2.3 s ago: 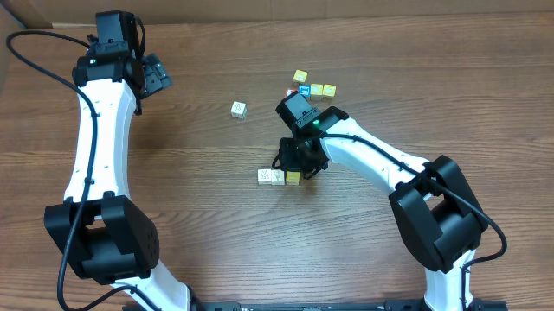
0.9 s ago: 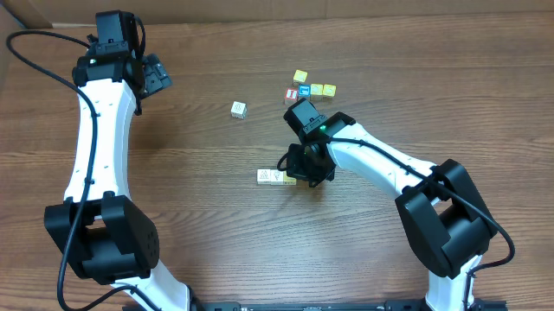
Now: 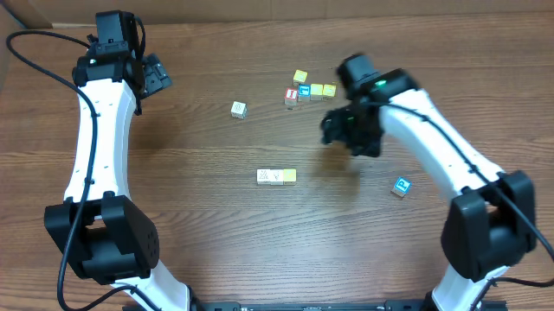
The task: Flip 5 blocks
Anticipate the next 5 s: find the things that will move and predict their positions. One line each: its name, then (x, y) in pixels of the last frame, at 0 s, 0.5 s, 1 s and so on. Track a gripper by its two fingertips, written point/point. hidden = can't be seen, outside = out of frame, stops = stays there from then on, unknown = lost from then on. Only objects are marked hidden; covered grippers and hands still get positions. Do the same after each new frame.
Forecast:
blue P block: (401, 187) (401, 187) (401, 187) (401, 187) (401, 187) (401, 187) (401, 187) (401, 187) (399, 187) (375, 177) (325, 169)
robot's right gripper: (325, 144)/(356, 152) (368, 162)/(397, 174) (386, 162)/(411, 175) (392, 173)/(413, 183) (393, 176)/(414, 186) (394, 179)/(410, 186) (395, 181)/(410, 188) (394, 181)/(409, 188) (395, 183)/(406, 189) (378, 176)/(388, 181) (314, 170)/(324, 172)

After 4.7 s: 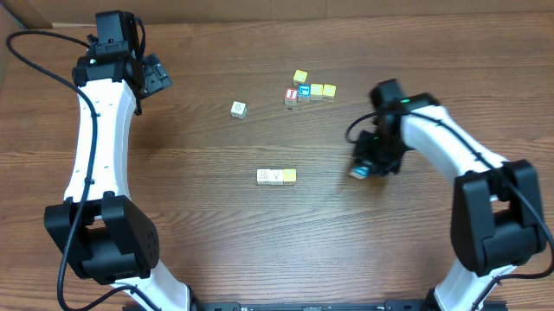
blue P block: (360, 171) hidden hidden hidden hidden (307, 173) (306, 173) stops
robot's right gripper: (353, 167)/(363, 171) (310, 174)/(320, 174) (310, 171)/(322, 171) (304, 173)/(320, 174) (304, 165)/(323, 166) (320, 147)/(320, 147) (319, 163)/(319, 163) (310, 172)/(310, 172) (310, 166)/(311, 166) (307, 155)/(307, 155) (301, 157)/(301, 157)

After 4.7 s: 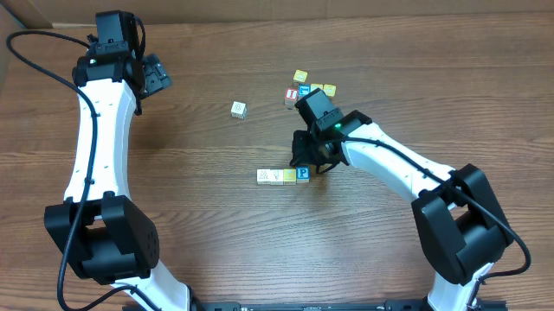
robot's right gripper: (302, 155)/(302, 155) (302, 160)/(302, 160) (304, 164)/(304, 164) (303, 165)/(303, 165) (319, 154)/(319, 154) (315, 167)/(315, 167) (311, 169)/(311, 169) (311, 170)/(317, 170) (299, 83)/(334, 85) (261, 76)/(293, 66) (227, 111)/(250, 94)

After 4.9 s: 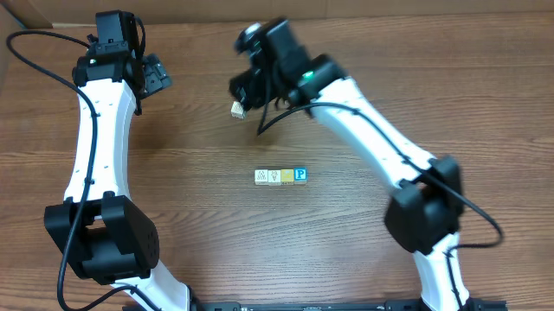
robot's right gripper: (232, 94)/(259, 78) (230, 125)/(250, 107) (226, 115)/(242, 94) (234, 118)/(243, 106) (232, 105)/(244, 94) (222, 99)/(244, 79) (229, 119)/(248, 102) (231, 116)/(243, 106) (235, 110)/(243, 104) (282, 107)/(294, 105) (327, 154)/(338, 154)

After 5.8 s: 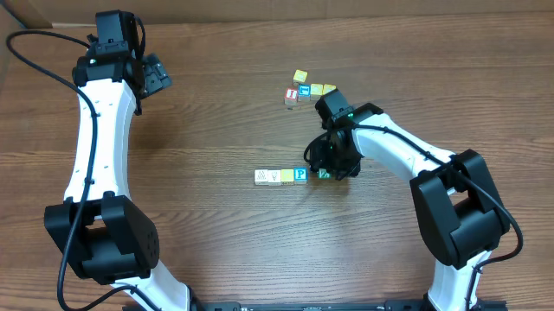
white block with green side: (324, 171) (324, 173) (324, 173) (324, 173) (323, 174) (319, 174) (317, 174) (313, 175) stops
robot's right gripper: (313, 171)/(336, 173) (313, 161)/(340, 164) (333, 161)/(333, 161) (336, 170)/(337, 170) (332, 174)/(332, 174) (327, 174)/(330, 174) (326, 173)/(330, 174) (321, 175)/(325, 175) (322, 171)/(326, 171) (316, 151)/(316, 151) (311, 157)/(311, 157)

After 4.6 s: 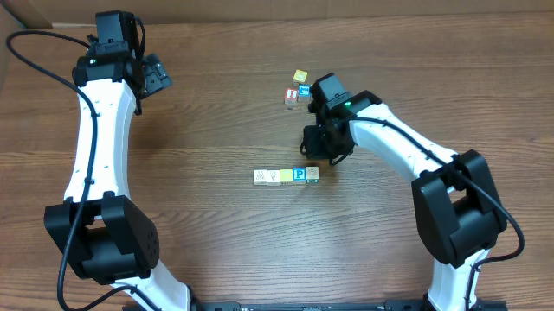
robot's right gripper: (313, 154)/(313, 154) (313, 156)/(313, 156) (314, 158)/(314, 158) (314, 157)/(314, 157) (309, 162)/(309, 162) (312, 162)/(312, 162) (313, 164)/(313, 164) (313, 164)/(313, 164) (312, 166)/(312, 166) (313, 166)/(313, 166) (309, 160)/(309, 160)

